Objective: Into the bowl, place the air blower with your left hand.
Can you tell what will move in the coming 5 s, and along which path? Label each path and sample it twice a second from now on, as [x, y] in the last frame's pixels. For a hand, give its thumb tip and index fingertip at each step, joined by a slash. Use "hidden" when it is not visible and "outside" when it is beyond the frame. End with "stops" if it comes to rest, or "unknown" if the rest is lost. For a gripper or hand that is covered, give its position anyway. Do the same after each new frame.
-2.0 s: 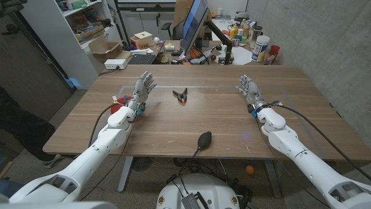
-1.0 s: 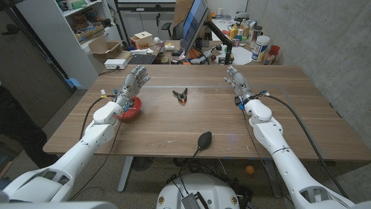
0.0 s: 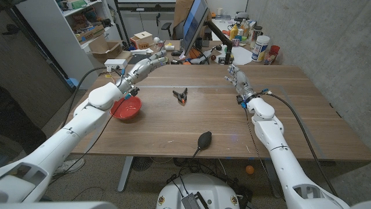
left robot hand: [163, 60]/[166, 51] [173, 61]/[176, 47] [184, 64]/[189, 44] [196, 74]/[206, 49] [203, 88]/[220, 58] [201, 95]/[224, 69] [199, 103]/[227, 80] [199, 111]/[231, 90] [202, 117]/[236, 98] [201, 122]/[236, 106] [197, 127]/[232, 117]
right robot hand: [225, 77]/[229, 67] [226, 78]/[230, 67] [227, 78]/[232, 68] [231, 77]/[236, 68] [235, 77]/[239, 69] [237, 78]/[241, 69] [238, 79]/[244, 70] [240, 79]/[245, 71] stops

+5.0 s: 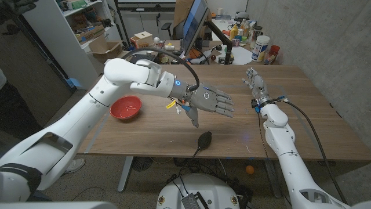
left robot hand: [197, 127]/[232, 117] [194, 131]/[228, 122] [193, 133]/[226, 126] [192, 135]/[224, 130] [191, 137]/[223, 135] [191, 140]/[223, 140] [190, 141]/[222, 144] [189, 143]/[219, 147] [192, 144]/[216, 151] [196, 144]/[216, 153] [198, 143]/[217, 152]

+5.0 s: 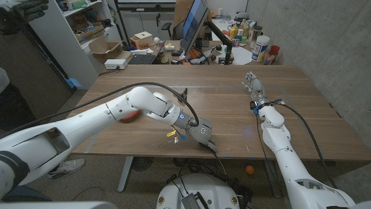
black air blower: [204, 141] [205, 140] [206, 136] [208, 129] [205, 123] [202, 117] [194, 109] [185, 103] [179, 98] [171, 93] [161, 89]
left robot hand: [198, 143]/[217, 152] [199, 142]/[217, 151] [200, 136]/[213, 140] [202, 130]/[215, 131] [200, 123]/[212, 123] [197, 117]/[209, 115] [189, 110]/[200, 106] [181, 106]/[191, 100] [175, 101]/[183, 94] [168, 97]/[174, 89] [159, 94]/[163, 85]
right robot hand: [242, 83]/[246, 75] [242, 82]/[246, 75] [241, 82]/[245, 75] [240, 81]/[244, 74] [238, 81]/[242, 73] [237, 80]/[241, 71] [234, 77]/[238, 69] [233, 75]/[237, 67] [232, 74]/[235, 65] [231, 73]/[234, 64] [230, 70]/[232, 62]

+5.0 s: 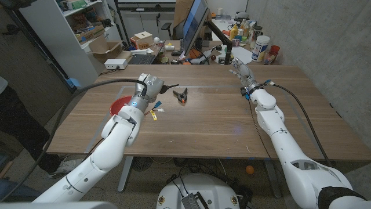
black air blower: [161, 89] [152, 89] [146, 90] [141, 93] [133, 94] [126, 95] [123, 97] [120, 99] [119, 102] [119, 102] [124, 103]
left robot hand: [159, 94]/[163, 85] [151, 94]/[154, 84] [144, 95]/[147, 85] [139, 98]/[142, 88] [131, 100]/[133, 88] [125, 100]/[127, 89] [122, 102]/[124, 90] [119, 104]/[122, 91] [118, 107]/[121, 92] [119, 107]/[123, 89] [123, 107]/[123, 89]

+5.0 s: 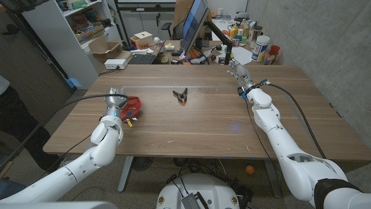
left robot hand: [123, 107]/[123, 89] [126, 108]/[124, 88] [129, 107]/[124, 88] [130, 104]/[126, 87] [129, 99]/[126, 86] [128, 94]/[123, 79] [127, 89]/[120, 72] [126, 84]/[117, 66] [124, 79]/[113, 60] [123, 74]/[109, 54] [121, 69]/[106, 51]

